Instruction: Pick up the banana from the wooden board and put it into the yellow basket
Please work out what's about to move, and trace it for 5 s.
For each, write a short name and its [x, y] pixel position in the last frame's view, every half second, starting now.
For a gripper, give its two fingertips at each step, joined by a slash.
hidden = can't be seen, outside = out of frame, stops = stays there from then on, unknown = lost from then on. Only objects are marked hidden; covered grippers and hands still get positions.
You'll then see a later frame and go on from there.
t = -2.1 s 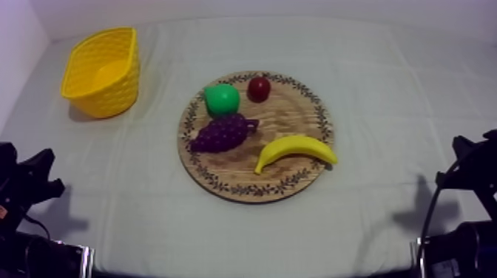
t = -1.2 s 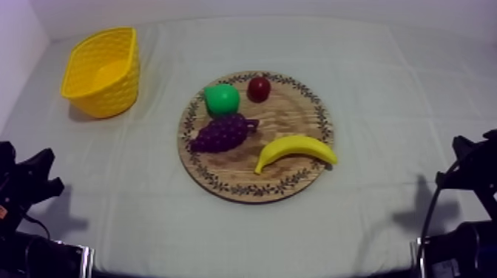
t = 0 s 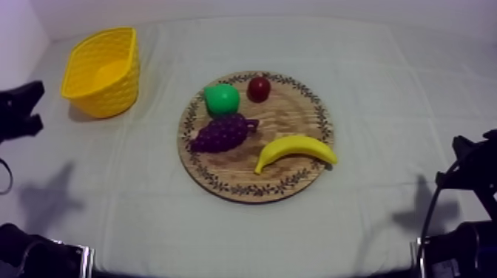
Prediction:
robot's left gripper: [43, 87]/[43, 87] [83, 1]/[83, 1] outside [254, 80]/[254, 80] [242, 116]/[243, 118] [233, 106]/[256, 141] [242, 112]/[265, 145] [262, 128]/[282, 158] [278, 135]/[298, 162] [281, 128]/[298, 154] [280, 140]/[292, 160]

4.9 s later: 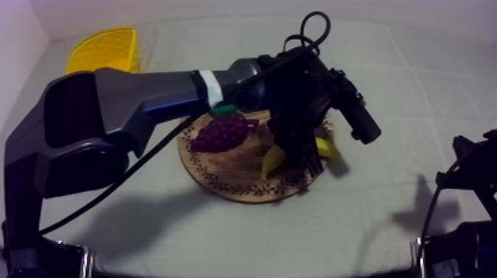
yellow banana: [297, 153] [291, 135] [223, 100] [155, 64] [102, 41] [102, 56] [103, 63] [105, 70] [106, 78] stops
robot's left gripper: [279, 139]/[293, 161] [272, 128]/[284, 144] [215, 36]/[229, 49] [109, 21]/[124, 27] [93, 51]/[108, 54] [96, 67]/[110, 70] [96, 65]/[112, 68] [93, 65]/[106, 66] [82, 61]/[83, 61] [57, 105]/[57, 105] [60, 153]/[60, 153]

